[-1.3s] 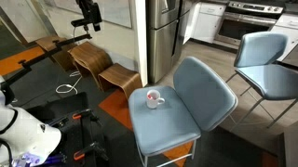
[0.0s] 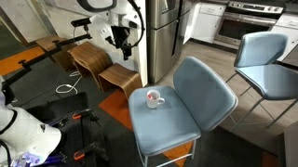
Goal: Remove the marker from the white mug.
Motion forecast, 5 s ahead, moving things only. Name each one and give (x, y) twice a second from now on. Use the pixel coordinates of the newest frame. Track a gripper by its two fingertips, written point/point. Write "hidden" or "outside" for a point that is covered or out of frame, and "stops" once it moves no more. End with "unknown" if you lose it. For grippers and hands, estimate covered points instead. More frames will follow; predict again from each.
red marker: (151, 99) (151, 99) (151, 99) (151, 99) (151, 99) (151, 99) (151, 99) (151, 99) (152, 98) (152, 94) (154, 90)
gripper: (127, 59)/(119, 49) (140, 78)/(133, 67) (145, 85)/(141, 78) (150, 89)/(147, 82) (153, 94)/(150, 87) (153, 97)/(150, 91) (153, 99)/(151, 94) (152, 100)/(151, 95) (152, 98)/(152, 96) (152, 93)/(152, 91) (153, 86)/(152, 84)

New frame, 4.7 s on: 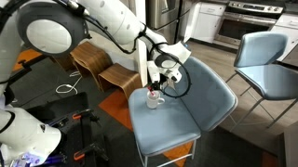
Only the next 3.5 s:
red marker: (152, 92) (154, 89) hidden hidden hidden hidden (147, 119) (146, 117)
gripper: (152, 91)/(151, 88) (155, 87)/(154, 85) (160, 103)/(159, 100) (154, 107)/(153, 105) (153, 112)/(152, 109) (154, 109)/(153, 106) (157, 115)/(154, 106) (156, 106)/(151, 93)

